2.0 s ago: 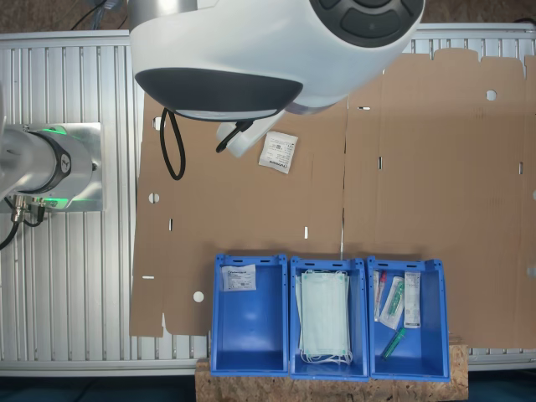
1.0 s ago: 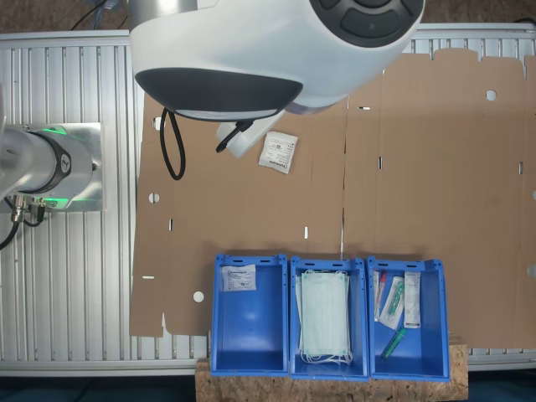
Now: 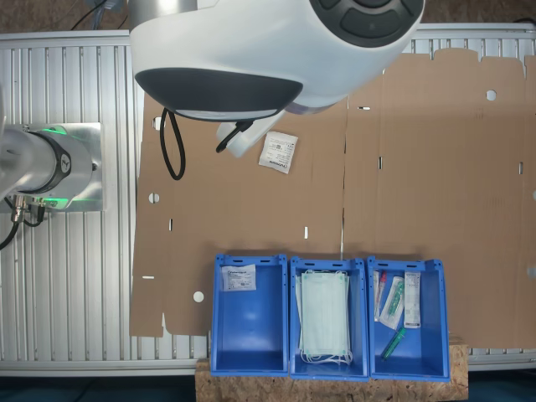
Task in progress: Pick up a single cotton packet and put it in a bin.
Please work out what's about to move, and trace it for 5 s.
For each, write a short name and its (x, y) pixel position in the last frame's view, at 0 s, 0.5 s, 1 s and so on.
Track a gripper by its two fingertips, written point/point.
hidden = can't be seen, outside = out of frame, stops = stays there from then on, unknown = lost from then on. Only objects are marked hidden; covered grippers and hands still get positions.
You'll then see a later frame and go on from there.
gripper: (303, 80)/(259, 122) (303, 80)/(259, 122) (303, 80)/(259, 122) (303, 80)/(259, 122) (303, 80)/(259, 122) (302, 83)/(258, 125) (294, 88)/(255, 128) (295, 97)/(260, 133) (300, 111)/(271, 144) (296, 117)/(271, 150) (302, 115)/(279, 147)

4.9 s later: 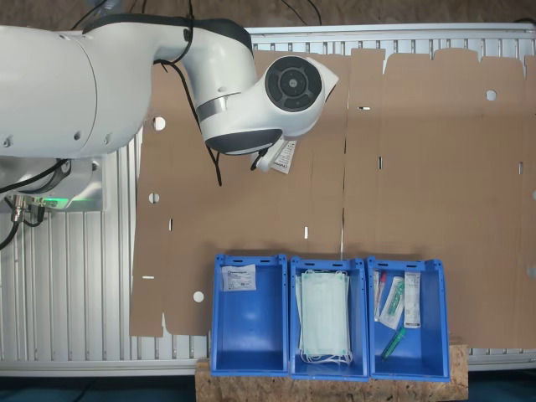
gripper: (302, 115)/(279, 148) (294, 115)/(273, 147) (285, 117)/(264, 147) (286, 128)/(264, 156) (286, 135)/(264, 162) (282, 136)/(260, 162) (284, 136)/(262, 163) (285, 136)/(262, 163) (292, 136)/(269, 163) stops

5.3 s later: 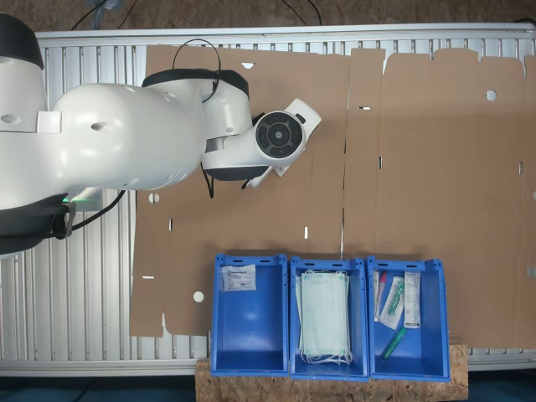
white cotton packet: (281, 154) (281, 152) hidden hidden (292, 158) (298, 167) hidden hidden hidden hidden hidden
gripper: (292, 137)/(269, 164) (289, 140)/(272, 160) (282, 148)/(279, 152) (284, 149)/(281, 152) (293, 153)/(289, 157) (297, 182)/(293, 186) (286, 237)/(281, 242) (262, 280)/(257, 284) (255, 308)/(251, 313) (263, 318)/(258, 323) (260, 320)/(256, 325)

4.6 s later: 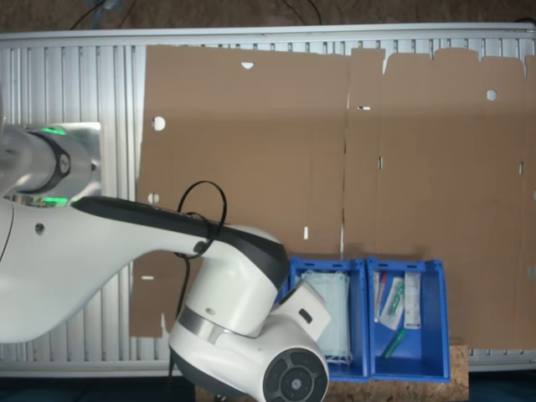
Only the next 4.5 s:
gripper: (262, 318)/(258, 323) (260, 321)/(255, 326) (258, 322)/(253, 327) (257, 322)/(252, 327) (263, 316)/(247, 334) (269, 308)/(240, 342) stops

